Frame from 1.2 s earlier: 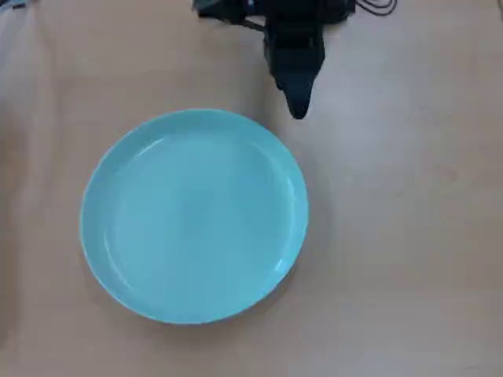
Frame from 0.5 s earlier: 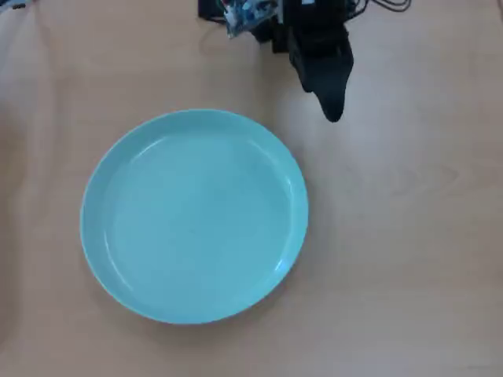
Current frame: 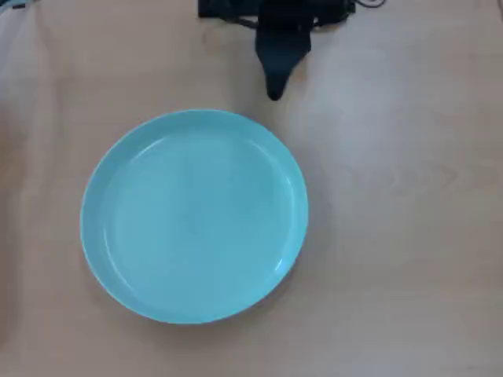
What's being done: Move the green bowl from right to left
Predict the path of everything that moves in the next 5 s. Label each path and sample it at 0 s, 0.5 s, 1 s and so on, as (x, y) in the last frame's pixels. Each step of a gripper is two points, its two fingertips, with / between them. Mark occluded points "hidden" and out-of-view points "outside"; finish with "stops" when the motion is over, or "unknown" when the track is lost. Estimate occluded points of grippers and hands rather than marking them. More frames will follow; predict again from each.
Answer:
turquoise shallow bowl: (194, 216) (194, 216) (194, 216) (195, 214) (196, 211) (198, 208) (198, 207) (194, 210) (237, 230) (346, 234) (418, 220)
black robot gripper: (274, 99)/(276, 93) (220, 93)/(226, 87) (201, 118)/(210, 99) (202, 130)/(211, 105) (207, 123)/(215, 102) (212, 117)/(219, 100) (217, 112)/(221, 101) (220, 113)/(222, 103) (262, 129)/(263, 120) (347, 131)/(345, 122) (397, 120)/(394, 111)

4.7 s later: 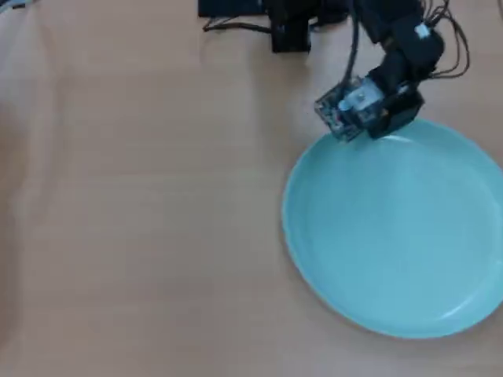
turquoise shallow bowl: (398, 228) (431, 215) (464, 202) (477, 197) stops
black robot gripper: (385, 126)/(382, 117) (406, 116)/(402, 107) (426, 105)/(423, 97) (435, 101)/(430, 92) (437, 105)/(425, 88) (420, 99)/(406, 77) (325, 115)/(322, 108) (317, 119)/(316, 115) (312, 117)/(312, 113) (306, 104)/(306, 102) (302, 123)/(302, 121)

